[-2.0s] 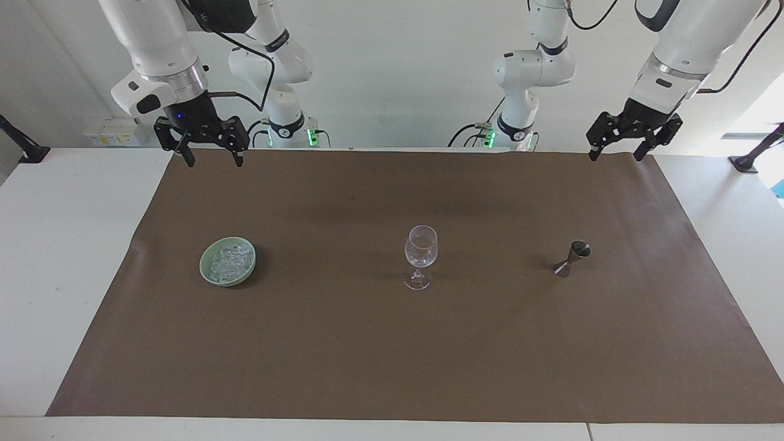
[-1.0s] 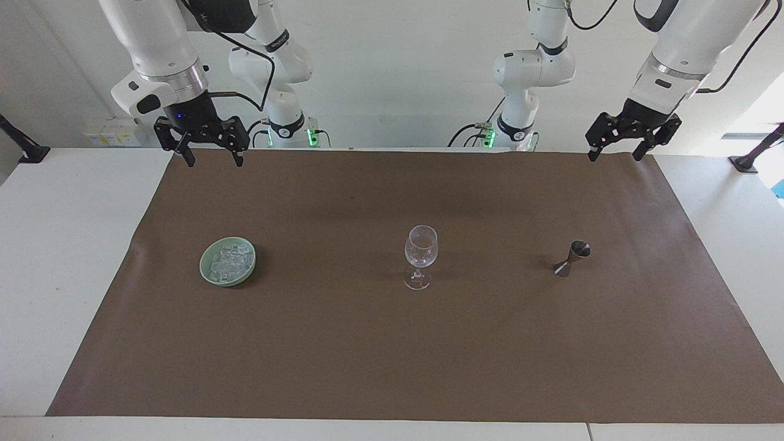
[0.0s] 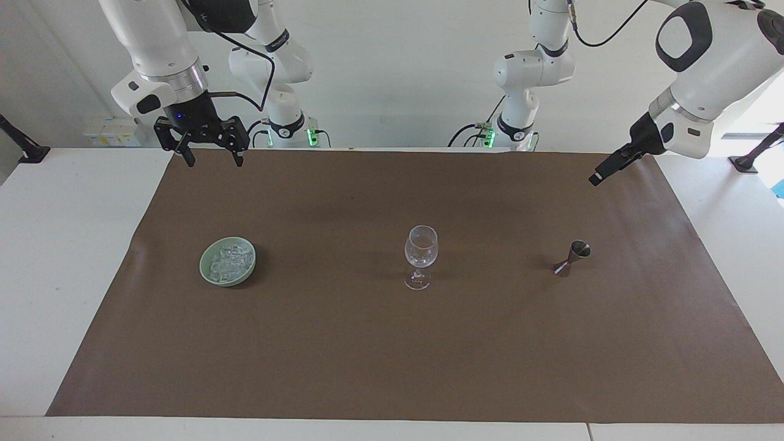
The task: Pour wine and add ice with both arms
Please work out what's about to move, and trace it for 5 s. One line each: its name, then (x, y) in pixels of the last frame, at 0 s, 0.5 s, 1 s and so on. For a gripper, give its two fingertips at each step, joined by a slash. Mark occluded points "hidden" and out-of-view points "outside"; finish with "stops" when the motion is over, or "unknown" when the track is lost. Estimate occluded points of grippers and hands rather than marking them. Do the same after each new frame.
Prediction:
robot's left gripper: (594, 181)/(618, 167) (601, 194)/(610, 172) (611, 214)/(602, 188) (622, 235)/(597, 208) (615, 241)/(587, 217) (603, 248)/(573, 226) (588, 258)/(557, 239) (581, 266)/(549, 249) (582, 269)/(554, 255) (580, 269)/(556, 258) (577, 270)/(558, 261)

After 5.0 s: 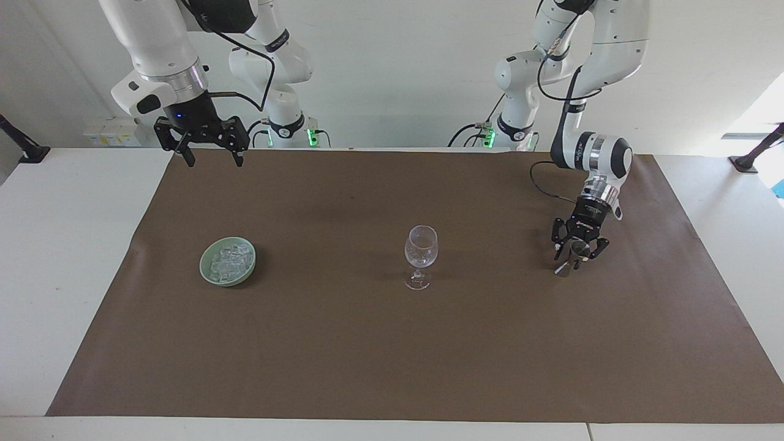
metal jigger: (572, 258) (572, 258) (571, 258) (569, 260) (565, 264) (546, 261) (508, 250) (476, 239) (461, 235) (454, 236) (451, 237)
robot's left gripper: (577, 270)/(558, 261) (576, 269)/(560, 262) (573, 268)/(565, 265) (574, 269)/(567, 266) (571, 276)/(563, 272) (553, 276)/(545, 272) (511, 263)/(503, 259) (480, 252)/(472, 247) (464, 248)/(457, 244) (458, 250)/(451, 246) (456, 250)/(449, 247)

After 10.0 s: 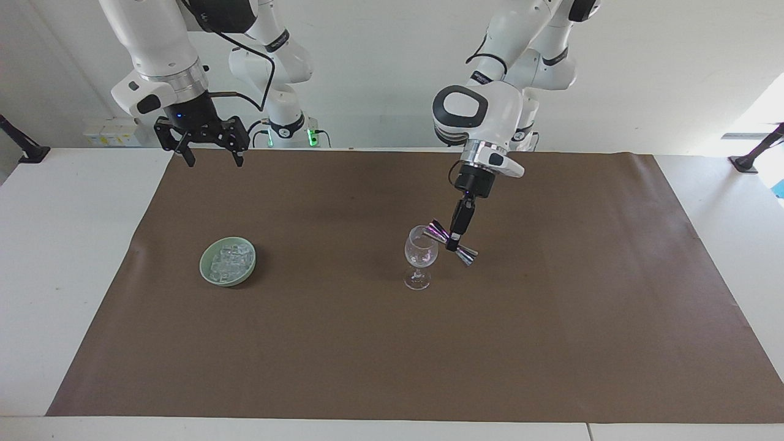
metal jigger: (451, 244) (449, 243) (447, 245) (450, 246) (452, 246) (452, 246) (452, 246) (452, 247) (450, 246) (454, 246) (467, 247)
robot's left gripper: (451, 252)/(450, 251) (450, 252)/(450, 251) (448, 254)/(449, 253) (451, 255)/(452, 255) (453, 255)/(454, 255) (453, 255)/(455, 255) (453, 255)/(455, 255) (453, 255)/(456, 256) (451, 255)/(454, 256) (454, 255)/(455, 255) (469, 257)/(466, 256)
robot's right gripper: (194, 163)/(238, 164) (194, 163)/(238, 164) (194, 163)/(238, 164) (194, 163)/(238, 164) (194, 163)/(238, 164) (194, 163)/(238, 164) (194, 163)/(238, 164) (194, 163)/(238, 163) (195, 163)/(240, 164) (195, 173)/(240, 173) (194, 193)/(237, 194)

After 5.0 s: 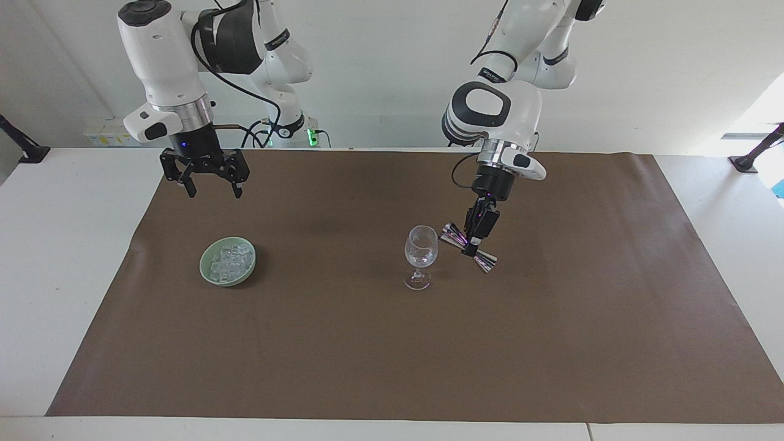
metal jigger: (468, 247) (498, 254) (527, 257) (548, 249) (568, 245) (585, 247) (582, 251) (572, 254) stops
robot's left gripper: (471, 257)/(468, 256) (506, 267)/(498, 264) (533, 271)/(523, 267) (554, 259)/(544, 255) (567, 256)/(559, 252) (586, 260)/(578, 256) (576, 265)/(569, 260) (570, 267)/(563, 262) (568, 268)/(561, 263) (568, 269)/(560, 262) (584, 273)/(556, 249)
robot's right gripper: (194, 194)/(237, 195) (206, 209)/(242, 212) (204, 226)/(232, 232) (214, 239)/(237, 246) (219, 241)/(239, 248) (227, 241)/(245, 248) (229, 241)/(246, 248) (231, 242)/(246, 249) (233, 243)/(246, 249) (238, 246)/(244, 249) (228, 238)/(234, 240)

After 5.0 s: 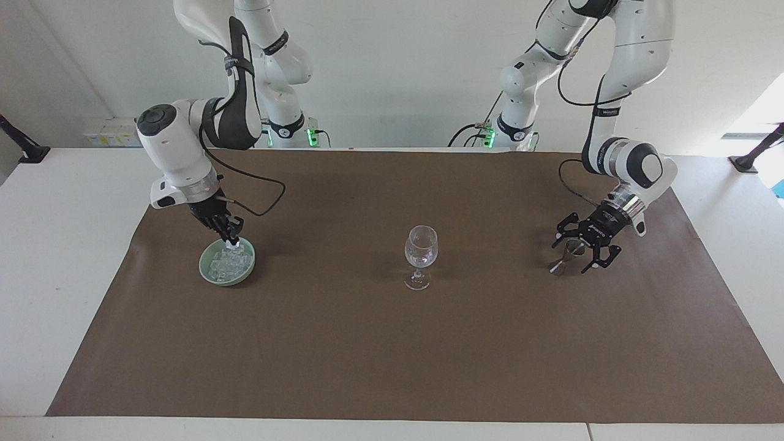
clear ice cube: (233, 245) (272, 214) (341, 211) (391, 214) (412, 219) (419, 232) (421, 250) stops
robot's left gripper: (582, 273)/(555, 251) (599, 268)/(574, 244) (620, 252)/(603, 230) (632, 241)/(628, 222) (640, 224)/(647, 207) (652, 203)/(670, 190) (648, 189)/(673, 179) (627, 172)/(666, 168) (617, 168)/(657, 165) (608, 166)/(648, 163) (604, 162)/(644, 159)
robot's right gripper: (228, 240)/(234, 242) (264, 209)/(272, 211) (353, 206)/(360, 206) (406, 214)/(413, 214) (411, 222)/(418, 222) (414, 226)/(423, 226) (414, 225)/(426, 225) (384, 211)/(404, 213) (286, 179)/(323, 181) (222, 151)/(267, 155) (196, 153)/(243, 157)

